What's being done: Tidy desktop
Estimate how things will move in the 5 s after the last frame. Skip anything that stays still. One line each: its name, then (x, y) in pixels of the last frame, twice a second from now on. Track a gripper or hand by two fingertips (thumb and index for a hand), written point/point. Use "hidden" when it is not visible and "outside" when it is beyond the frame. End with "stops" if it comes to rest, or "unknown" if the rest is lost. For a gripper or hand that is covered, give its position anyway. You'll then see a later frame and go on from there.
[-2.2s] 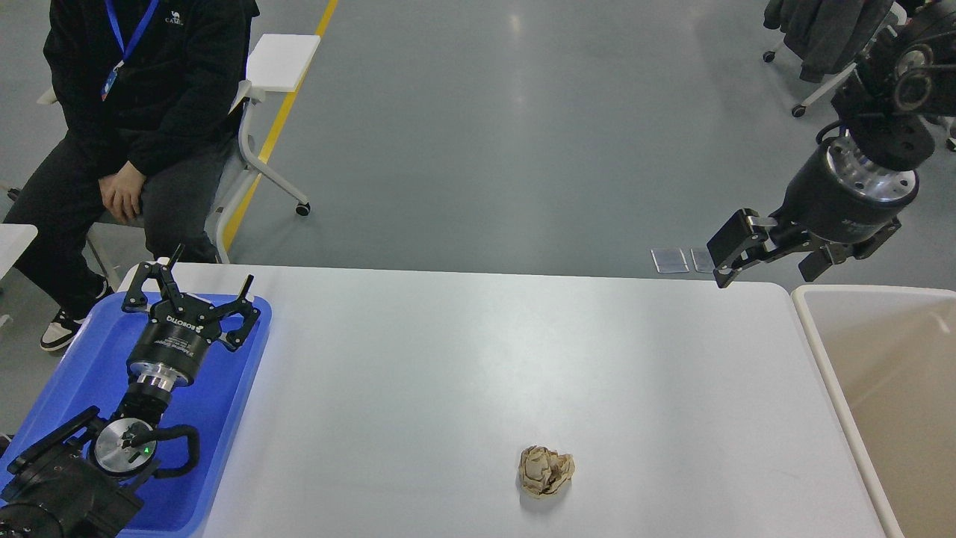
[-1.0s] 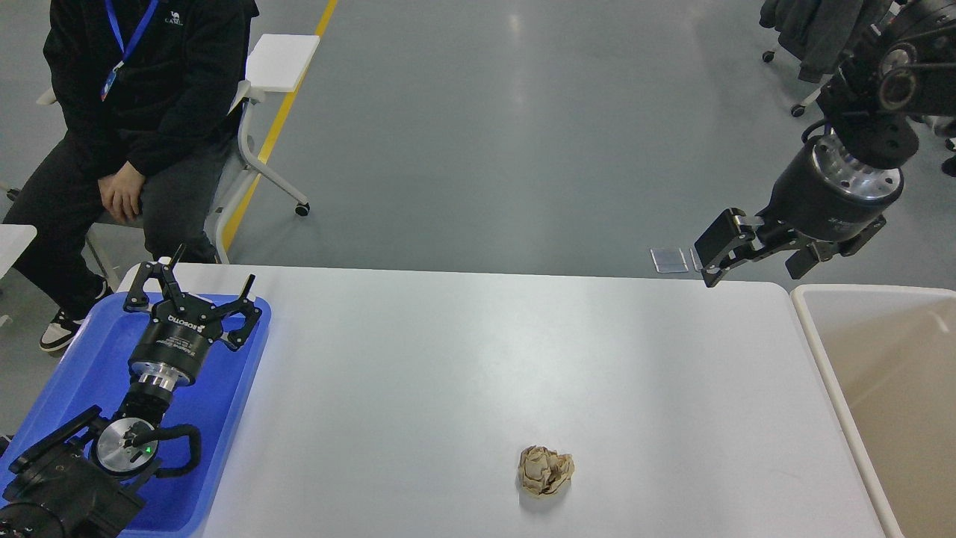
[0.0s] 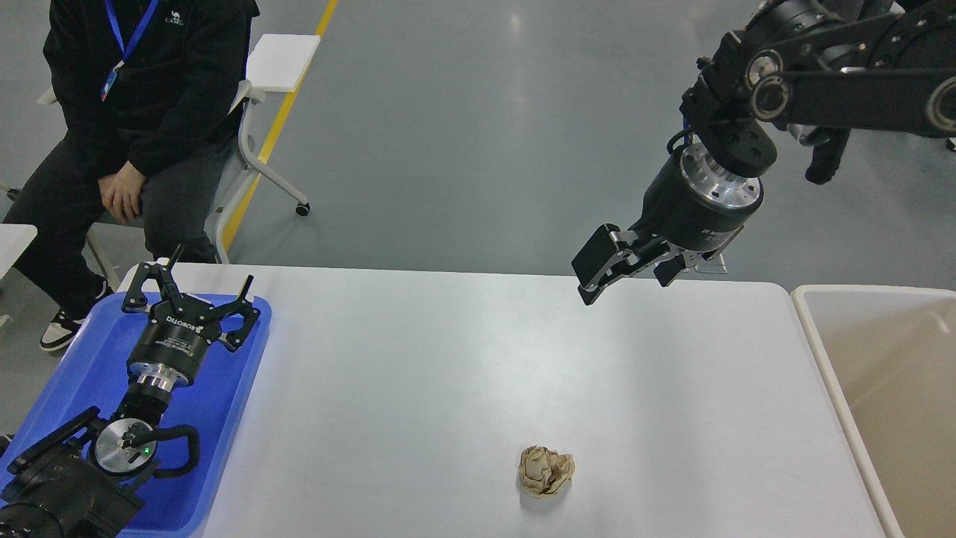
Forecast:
crumpled brown paper ball: (545, 471) (545, 471) (545, 471) (545, 471) (545, 471) (546, 471) (547, 476) (548, 488) (547, 502) (544, 490) (563, 418)
robot's right gripper: (569, 286)/(637, 274) (510, 341)/(571, 318) (497, 412)/(552, 381) (495, 458)/(547, 425) (505, 463)/(556, 433) (515, 467)/(565, 441) (517, 472)/(568, 447) (516, 487)/(563, 464) (535, 499)/(535, 499) (526, 499)/(526, 499) (539, 417)/(539, 417)

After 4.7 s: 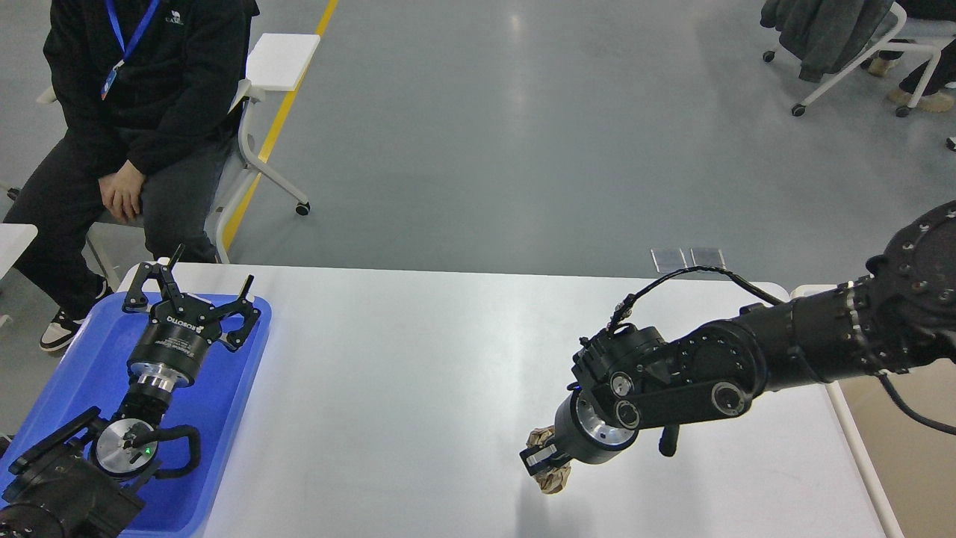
crumpled brown paper ball: (548, 460) (576, 380) (606, 308) (634, 226) (696, 209) (851, 236) hidden hidden hidden (952, 414) (941, 417)
robot's right gripper: (533, 465)/(533, 465) (554, 378)/(554, 378) (588, 302)/(588, 302) (609, 213)/(609, 213) (672, 198)/(672, 198) (838, 228)/(838, 228) outside outside outside outside (944, 397)/outside

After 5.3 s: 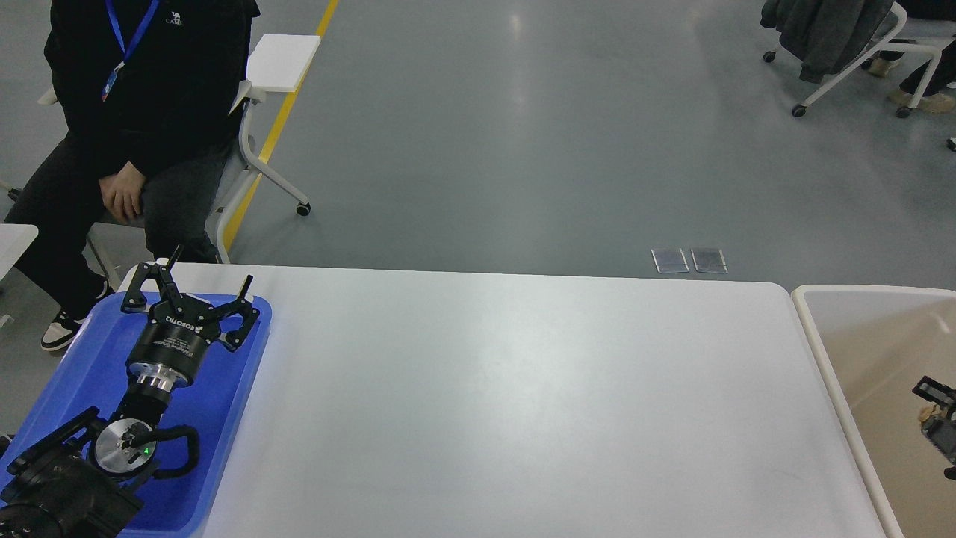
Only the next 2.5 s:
seated person's hand: (108, 205)/(118, 220) (108, 205)/(118, 220) (108, 207)/(119, 222) (111, 210)/(121, 225) (124, 205)/(132, 220) (152, 191)/(158, 208)
robot's right gripper: (942, 379)/outside (940, 362)/outside (952, 315)/outside (879, 230)/(856, 288) (792, 194)/(749, 243) (785, 226)/(730, 262)

